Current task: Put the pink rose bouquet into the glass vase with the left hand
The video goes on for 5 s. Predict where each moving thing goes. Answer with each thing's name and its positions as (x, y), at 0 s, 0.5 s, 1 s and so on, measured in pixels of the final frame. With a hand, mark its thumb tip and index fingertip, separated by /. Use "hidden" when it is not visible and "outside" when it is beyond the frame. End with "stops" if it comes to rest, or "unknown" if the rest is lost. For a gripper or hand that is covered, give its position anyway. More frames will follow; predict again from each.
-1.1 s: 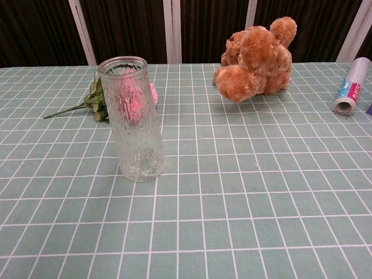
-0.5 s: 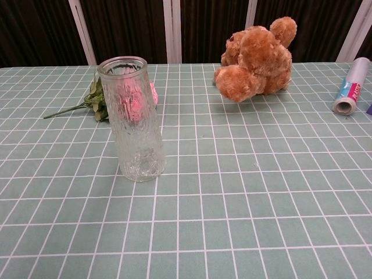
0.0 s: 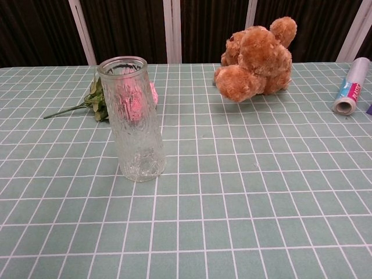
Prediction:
pink rose bouquet: (112, 98) (112, 98) (112, 98) (112, 98) (112, 98) (112, 98) (114, 91) (107, 54) hidden hidden hidden
left robot hand: outside outside (35, 86)/(45, 37) (73, 106)/(82, 63) (96, 116)/(105, 77) (111, 118)/(121, 85) (116, 106)/(126, 84) (106, 67)/(116, 45) outside outside outside

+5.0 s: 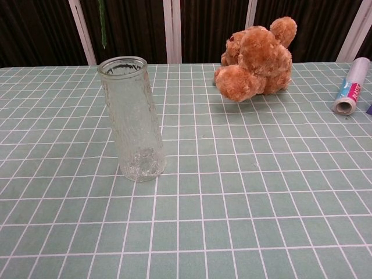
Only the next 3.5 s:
pink rose bouquet: hidden hidden (129, 3) (130, 28) (110, 42) (90, 46) stops
left robot hand: outside outside outside outside (114, 31)/(130, 12) (90, 47)/(98, 22) outside outside

